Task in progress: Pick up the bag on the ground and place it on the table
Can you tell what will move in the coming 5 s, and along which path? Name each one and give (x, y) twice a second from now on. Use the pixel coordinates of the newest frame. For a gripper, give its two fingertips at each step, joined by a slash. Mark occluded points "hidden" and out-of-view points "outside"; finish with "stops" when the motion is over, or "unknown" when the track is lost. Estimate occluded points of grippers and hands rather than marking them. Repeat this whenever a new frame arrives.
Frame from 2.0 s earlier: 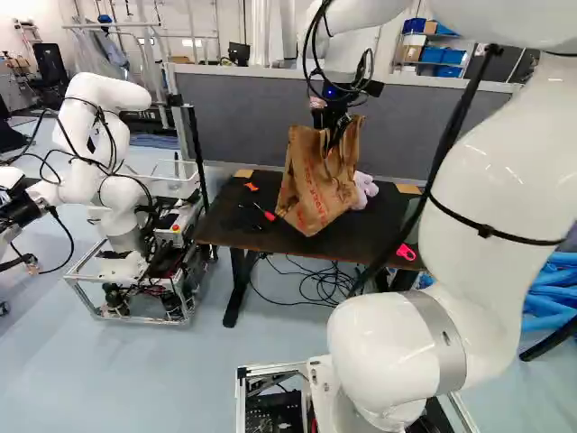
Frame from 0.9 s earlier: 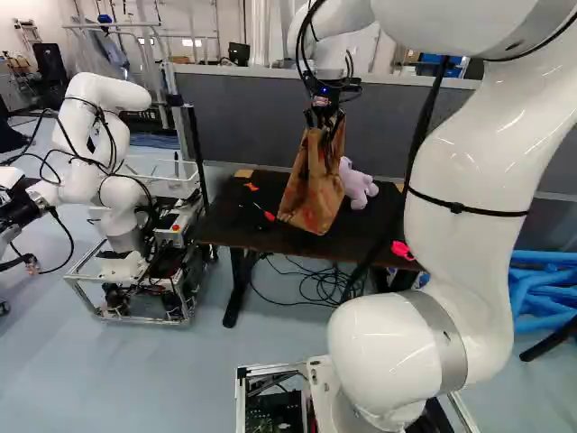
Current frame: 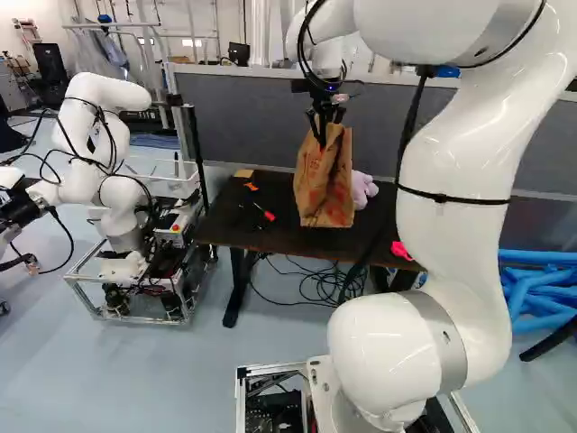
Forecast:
brown paper bag: (325, 178) (325, 173) (325, 173) (327, 183) (324, 192) stops
robot's right gripper: (324, 158)/(326, 157) (324, 154)/(325, 154) (325, 155)/(326, 155) (325, 166)/(326, 165) (322, 175)/(323, 174) (320, 183)/(321, 183) (316, 184)/(324, 182) (304, 183)/(336, 174) (303, 180)/(336, 172) (304, 172)/(338, 164) (306, 167)/(343, 160)

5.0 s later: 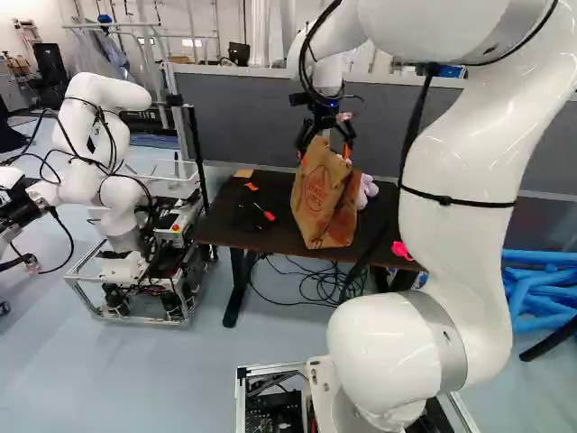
brown paper bag: (325, 197) (325, 197) (325, 197) (322, 192) (319, 188) (315, 182) (311, 174) (306, 166) (302, 159) stops
robot's right gripper: (306, 167)/(343, 160) (310, 159)/(350, 153) (313, 153)/(354, 147) stops

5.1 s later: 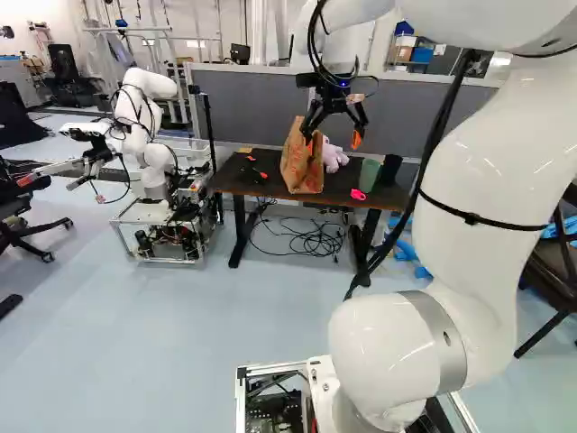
robot's right gripper: (312, 155)/(352, 149) (309, 159)/(349, 153) (305, 165)/(343, 160) (301, 171)/(338, 167) (297, 178)/(333, 174) (295, 183)/(331, 180) (294, 187)/(331, 185) (296, 190)/(333, 189) (297, 193)/(336, 191) stops

